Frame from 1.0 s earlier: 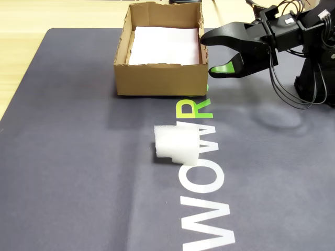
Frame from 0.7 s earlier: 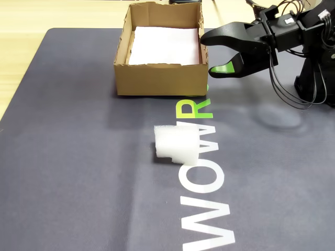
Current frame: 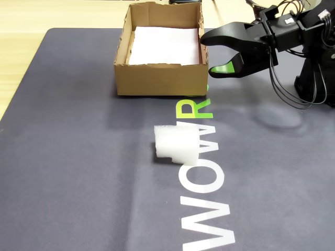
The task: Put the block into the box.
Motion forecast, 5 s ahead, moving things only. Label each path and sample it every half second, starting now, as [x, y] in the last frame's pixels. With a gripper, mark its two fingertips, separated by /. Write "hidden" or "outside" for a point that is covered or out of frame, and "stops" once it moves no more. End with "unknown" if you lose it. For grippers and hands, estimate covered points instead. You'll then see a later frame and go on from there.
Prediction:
white foam block: [177, 144] [177, 144] [177, 144] [177, 144] [177, 144] [177, 144] [172, 147] [158, 154] [149, 157] [147, 155] [151, 158]
black robot gripper: [201, 41]/[209, 72] [197, 33]/[203, 64] [182, 25]/[196, 52] [191, 43]/[209, 58] [201, 62]/[221, 64] [191, 89]/[206, 85] [179, 116]/[189, 108] [169, 143]/[181, 126] [165, 164]/[177, 141] [168, 179]/[177, 151] [167, 187]/[180, 157]

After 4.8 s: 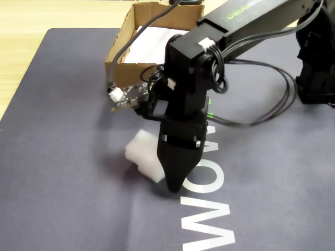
white foam block: [150, 156] [152, 161] [152, 161] [152, 161] [150, 167] [148, 175] [148, 176] [148, 176] [146, 174] [131, 160] [110, 75]
black robot gripper: [174, 191]/[182, 158] [156, 179]/[178, 155] [142, 164]/[174, 147] [129, 148]/[169, 139] [123, 150]/[157, 142] [119, 156]/[143, 149] [110, 141]/[156, 139] [125, 148]/[172, 146] [124, 167]/[167, 163] [106, 165]/[146, 158] [86, 75]/[126, 80]

